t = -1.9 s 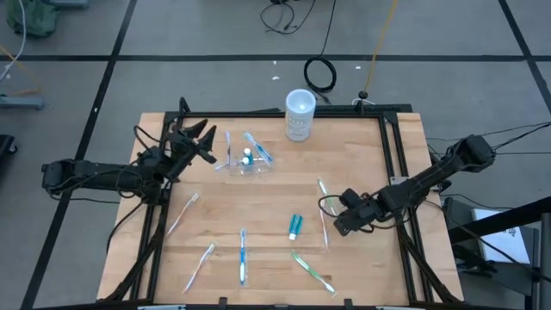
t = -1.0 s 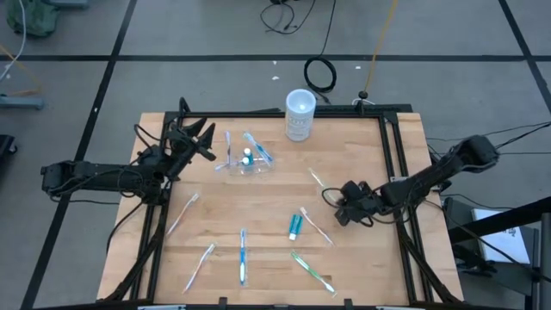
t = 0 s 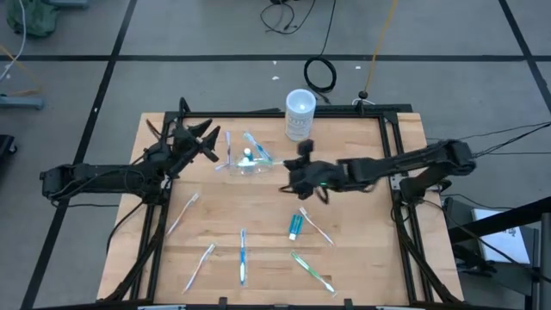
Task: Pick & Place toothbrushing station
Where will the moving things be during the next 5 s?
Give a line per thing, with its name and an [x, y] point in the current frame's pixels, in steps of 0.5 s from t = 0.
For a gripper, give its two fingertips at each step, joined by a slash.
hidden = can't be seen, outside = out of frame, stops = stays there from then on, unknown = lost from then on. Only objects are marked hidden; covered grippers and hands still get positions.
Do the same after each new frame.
pale green toothbrush: [277, 163] [268, 152] [270, 148] [270, 152] [269, 153] [269, 155] [270, 157] stops
robot's left gripper: [213, 120]/[220, 127] [218, 130]/[225, 136] [222, 136]/[228, 142] [222, 136]/[228, 142] [222, 136]/[228, 142] [222, 136]/[228, 142] [224, 139]/[230, 145] [226, 141]/[231, 148] [229, 160]/[226, 172] [234, 210]/[228, 225] [229, 232]/[229, 243]
robot's right gripper: [286, 162]/[286, 161] [289, 137]/[288, 137] [286, 129]/[286, 129] [276, 143]/[275, 144] [277, 147]/[274, 148] [271, 152]/[269, 151] [273, 156]/[271, 155] [273, 155]/[271, 152] [265, 166]/[265, 160] stops

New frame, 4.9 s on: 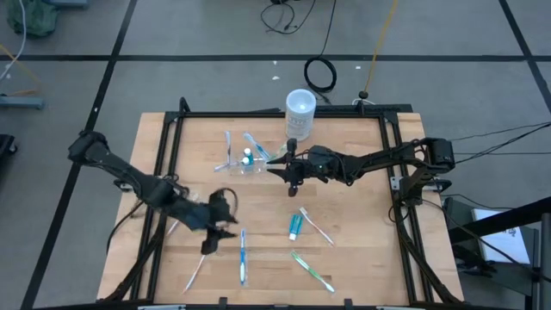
pale pink toothbrush: [182, 215] [182, 215] [182, 215] [182, 215] [182, 215] [188, 208] [202, 191] [217, 174] [227, 162] [229, 157] [232, 152]
robot's left gripper: [238, 224]/[237, 237] [195, 228]/[201, 237] [179, 215]/[186, 223] [182, 198]/[189, 206] [184, 199]/[190, 208] [191, 207]/[191, 207] [217, 210]/[217, 210] [237, 180]/[237, 180] [236, 154]/[237, 155] [235, 145]/[235, 145] [234, 146]/[235, 147]

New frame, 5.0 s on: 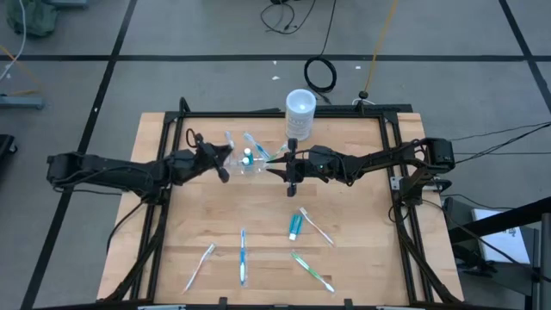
robot's left gripper: [234, 146]/[235, 147] [233, 146]/[236, 151] [232, 145]/[237, 152] [232, 145]/[237, 152] [232, 145]/[237, 153] [232, 145]/[237, 153] [232, 146]/[237, 154] [230, 151]/[234, 160] stops
robot's right gripper: [266, 168]/[267, 162] [266, 168]/[267, 162] [266, 168]/[266, 162] [267, 169]/[267, 163] [267, 169]/[267, 163] [267, 168]/[267, 162] [268, 160]/[269, 155] [267, 163]/[268, 157] [267, 167]/[268, 161] [291, 191]/[292, 186] [311, 212]/[313, 208]

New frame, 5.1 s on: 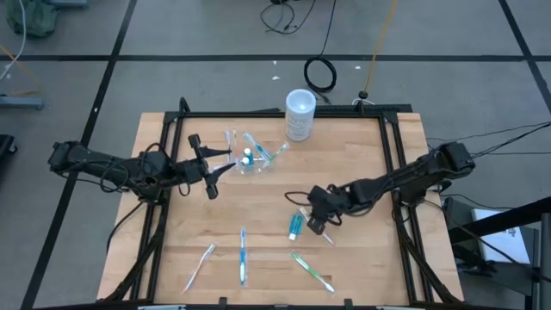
pink and white toothbrush: [317, 226] [316, 226] [315, 225] [315, 225] [315, 225] [312, 224] [312, 219] [309, 209] [301, 196] [294, 184] [290, 180]
robot's left gripper: [232, 151]/[236, 163] [233, 155]/[236, 167] [234, 156]/[236, 168] [235, 157]/[237, 168] [235, 157]/[237, 168] [235, 157]/[237, 169] [235, 157]/[237, 169] [235, 157]/[237, 169] [239, 164]/[240, 176] [269, 173]/[270, 184] [297, 183]/[296, 193]
robot's right gripper: [310, 215]/[313, 211] [313, 222]/[315, 218] [309, 215]/[310, 211] [310, 214]/[310, 214] [306, 215]/[306, 213] [306, 223]/[308, 214] [305, 217]/[305, 214] [300, 190]/[300, 190] [286, 168]/[286, 167] [285, 174]/[284, 173] [284, 176]/[284, 175]

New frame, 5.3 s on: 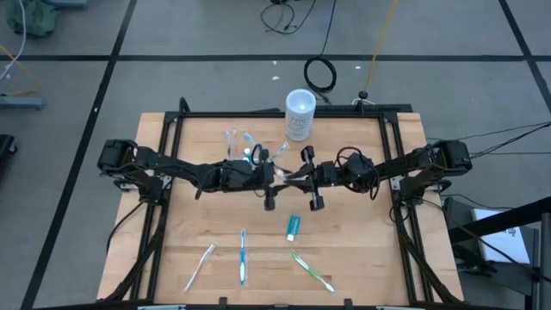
pink and white toothbrush: [288, 182] [287, 180] [286, 180] [282, 179] [276, 178] [274, 178] [273, 176] [275, 174] [275, 173] [275, 167] [286, 152]
robot's left gripper: [293, 174]/[294, 185] [294, 180]/[295, 190] [295, 182]/[295, 185] [293, 184]/[293, 184] [280, 182]/[280, 182] [279, 181]/[279, 182] [275, 181]/[276, 182] [279, 178]/[279, 179] [280, 178]/[280, 178] [271, 168]/[274, 177] [240, 149]/[245, 159]
robot's right gripper: [284, 179]/[284, 177] [283, 179]/[283, 177] [283, 179]/[283, 177] [282, 179]/[281, 173] [281, 176]/[280, 163] [273, 180]/[273, 167] [277, 190]/[274, 177] [274, 181]/[273, 168] [273, 175]/[273, 173] [273, 170]/[273, 170] [282, 155]/[283, 154]

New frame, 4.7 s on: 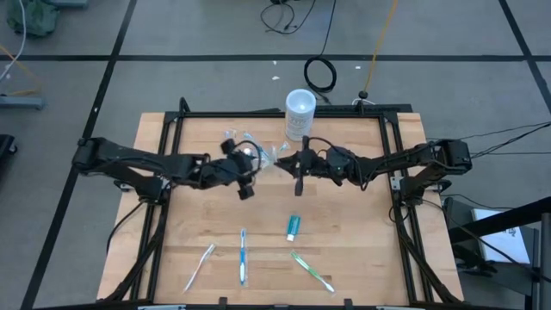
pink and white toothbrush: [276, 159] [293, 147] [282, 144] [271, 137] [267, 144] [268, 150] [272, 153] [276, 153] stops
robot's left gripper: [257, 158]/[261, 168] [237, 146]/[243, 155] [237, 144]/[243, 154] [236, 145]/[241, 155] [235, 146]/[240, 156] [234, 147]/[239, 156] [234, 147]/[239, 156] [230, 148]/[236, 158] [234, 162]/[239, 171] [236, 205]/[240, 214] [237, 215]/[242, 224]
robot's right gripper: [274, 163]/[274, 162] [290, 150]/[290, 150] [280, 145]/[281, 145] [269, 137]/[269, 137] [264, 146]/[265, 145] [267, 153]/[267, 152] [267, 156]/[269, 152] [270, 156]/[276, 147] [282, 156]/[286, 146] [286, 152]/[290, 141] [281, 159]/[283, 148]

